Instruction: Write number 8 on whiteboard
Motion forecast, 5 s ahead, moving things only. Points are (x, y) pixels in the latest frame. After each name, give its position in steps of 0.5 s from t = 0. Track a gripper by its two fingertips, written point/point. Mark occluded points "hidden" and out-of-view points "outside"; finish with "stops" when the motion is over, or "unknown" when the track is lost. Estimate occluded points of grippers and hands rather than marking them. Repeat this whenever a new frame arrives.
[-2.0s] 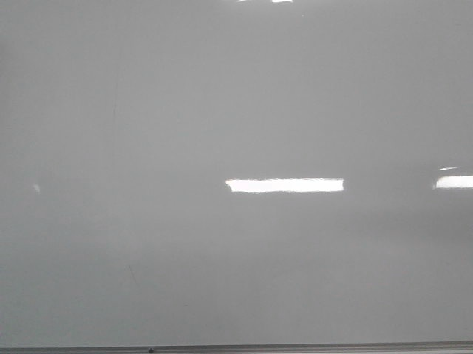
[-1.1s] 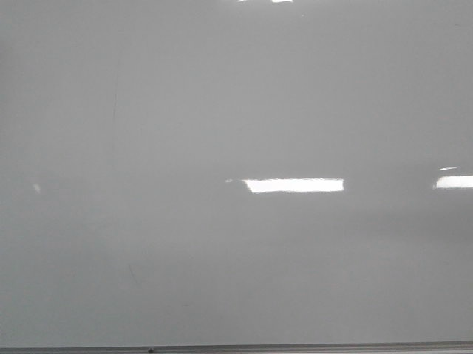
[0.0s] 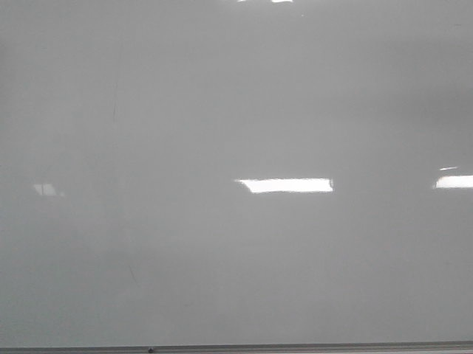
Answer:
robot's left gripper: outside outside outside outside outside outside outside outside (10, 67)/(15, 71) (133, 133)/(131, 141) (160, 142)/(157, 152)
robot's right gripper: outside outside outside outside outside outside outside outside outside (425, 82)/(442, 70) (274, 83)/(278, 63)

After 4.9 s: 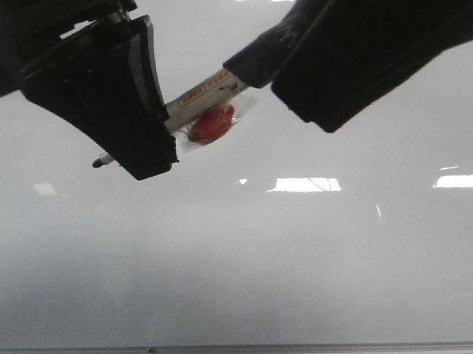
black marker with red magnet: (211, 92) (214, 91) (211, 94) (352, 74) (443, 44) (390, 11) (347, 19) (372, 86) (373, 72) (363, 33) (318, 2)
robot's left gripper: (159, 143)/(157, 152) (162, 141)/(159, 150) (164, 136)/(159, 154) outside/(66, 17) outside/(8, 9) outside/(15, 3) outside/(17, 1) outside/(17, 1) outside/(18, 0) outside/(18, 1) outside
robot's right gripper: (296, 81)/(296, 60) (243, 76)/(253, 64) (245, 72)/(250, 65) (408, 41)/(415, 36) outside outside outside/(386, 0) (400, 67)/(416, 66) (362, 56)/(377, 56) (375, 0)/(390, 1) outside

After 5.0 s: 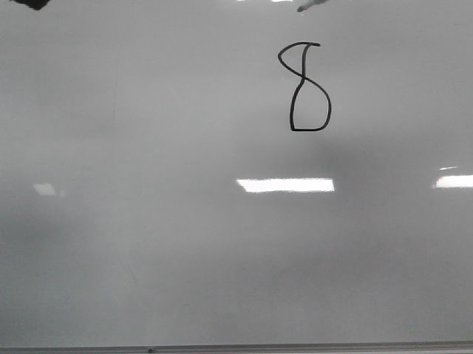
black marker with red magnet: (314, 2) (324, 9) (290, 8) (163, 7) (92, 6) (1, 33) (3, 72) (4, 80) stops
robot's left gripper: outside (200, 1)/(208, 18) (268, 42)/(278, 56) (250, 44)/(254, 50) outside outside outside outside outside outside outside

